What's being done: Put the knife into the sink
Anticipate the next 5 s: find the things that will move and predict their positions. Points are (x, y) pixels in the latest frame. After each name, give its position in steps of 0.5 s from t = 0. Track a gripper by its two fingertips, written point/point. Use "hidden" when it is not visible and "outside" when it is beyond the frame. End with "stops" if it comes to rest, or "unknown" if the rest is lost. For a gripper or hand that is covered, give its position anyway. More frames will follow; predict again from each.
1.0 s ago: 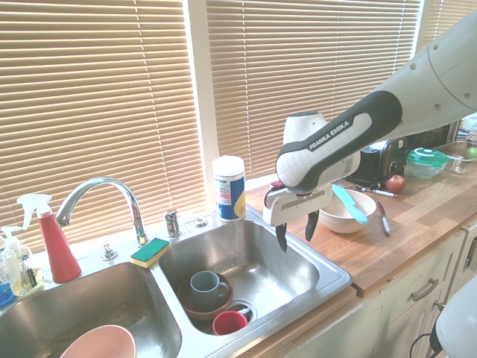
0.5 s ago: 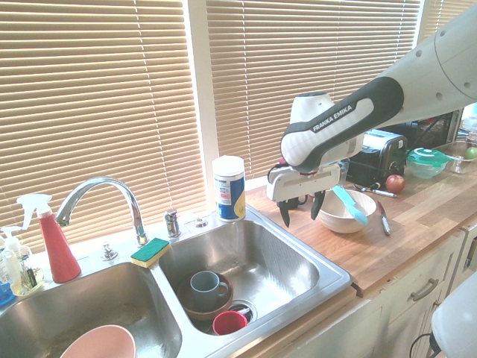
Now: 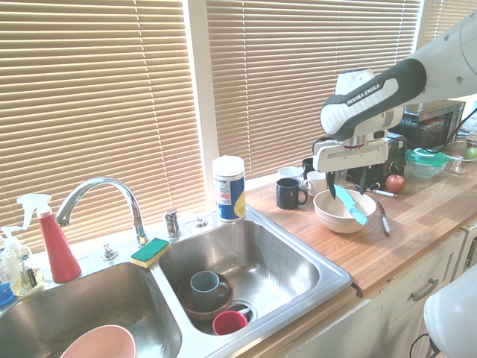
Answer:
light blue plastic knife: (350, 205) (350, 205) (353, 205) (352, 206) (352, 207) (347, 202) (322, 189) (288, 215) (264, 255) (258, 268) (260, 282)
robot gripper: (335, 199)/(361, 195) (340, 213)/(367, 211) (343, 216)/(370, 213) (345, 213)/(360, 212) (348, 216)/(357, 212) (345, 210)/(353, 206) (321, 196)/(329, 191) (290, 223)/(297, 216) (269, 264)/(274, 255) (263, 277)/(268, 268) (262, 290)/(267, 281)

